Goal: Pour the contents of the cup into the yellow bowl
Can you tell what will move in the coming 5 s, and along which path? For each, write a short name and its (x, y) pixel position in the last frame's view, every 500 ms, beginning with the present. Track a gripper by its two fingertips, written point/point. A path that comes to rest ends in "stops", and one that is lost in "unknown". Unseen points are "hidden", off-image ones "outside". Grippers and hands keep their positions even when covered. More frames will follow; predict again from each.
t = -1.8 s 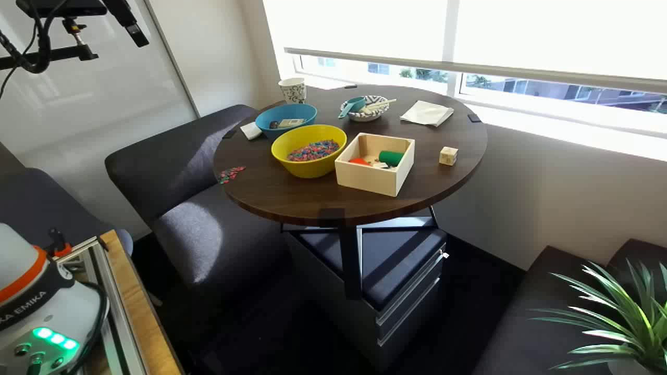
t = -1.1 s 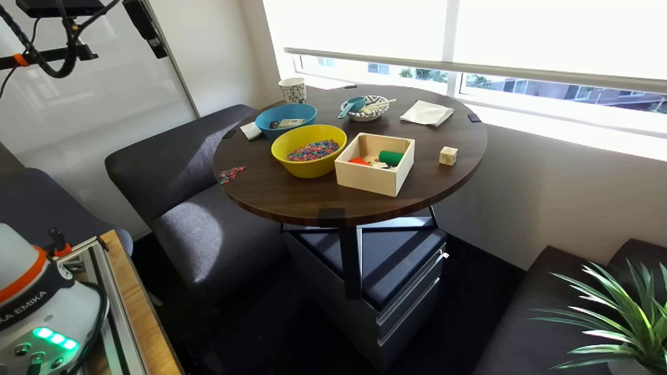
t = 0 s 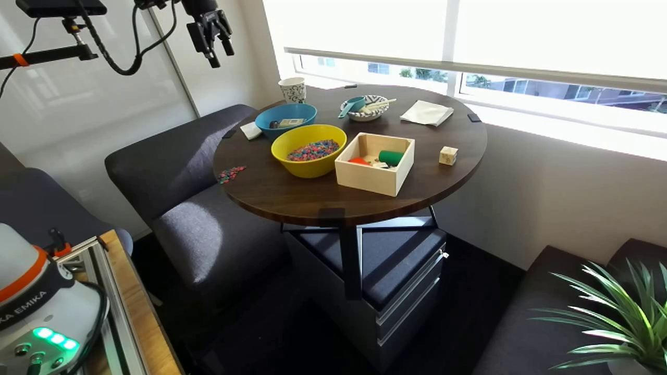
patterned paper cup: (294, 94) (294, 94) (294, 94) (294, 94) (294, 94) (293, 93) (291, 88) (288, 73) (288, 40) (297, 37) (304, 39)
gripper: (217, 67)/(230, 56) (228, 65)/(241, 54) (251, 73)/(263, 62) (279, 86)/(289, 75) (283, 88)/(293, 77) (284, 93)/(288, 87) (286, 94)/(286, 94) (280, 68)/(281, 68) (280, 33)/(281, 33) (284, 31)/(284, 30) (296, 32)/(296, 32)

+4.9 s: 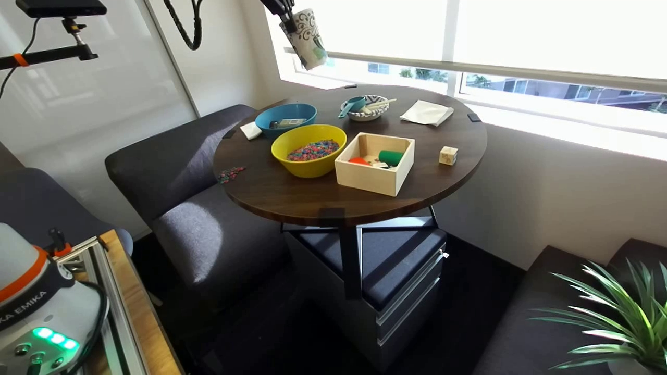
patterned paper cup: (304, 39) (306, 45) (307, 52) (304, 62) (289, 85) (290, 90) (296, 95) (302, 97) (304, 83) (307, 68) (305, 61)
gripper: (294, 32)/(295, 32) (309, 24)/(310, 24) (295, 38)/(296, 39) (293, 43)/(294, 43) (276, 69)/(277, 70) (278, 69)/(278, 70) (281, 77)/(281, 78) (288, 77)/(289, 78) (292, 64)/(293, 65) (294, 53)/(295, 54) (289, 40)/(290, 42)

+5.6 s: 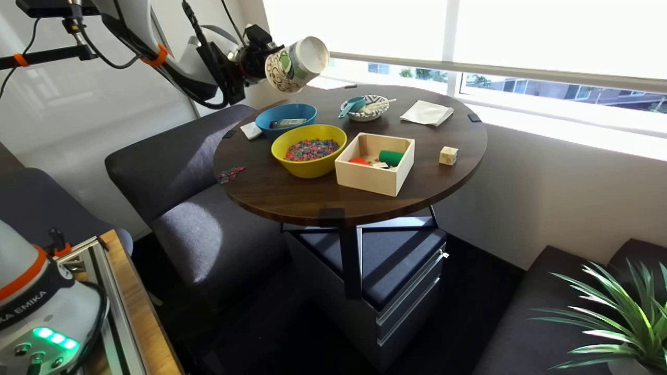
patterned paper cup: (296, 66) (281, 52) (262, 51) (242, 64) (244, 71) (260, 78) (272, 80) (280, 82) (293, 78) (310, 86) (310, 94)
gripper: (281, 47)/(282, 48) (273, 11)/(274, 13) (252, 25)/(253, 27) (237, 43)/(237, 44) (242, 47)/(242, 48) (259, 66)/(259, 67) (271, 76)/(271, 76) (282, 76)/(282, 76) (291, 73)/(291, 73) (307, 84)/(307, 83) (304, 90)/(307, 85)

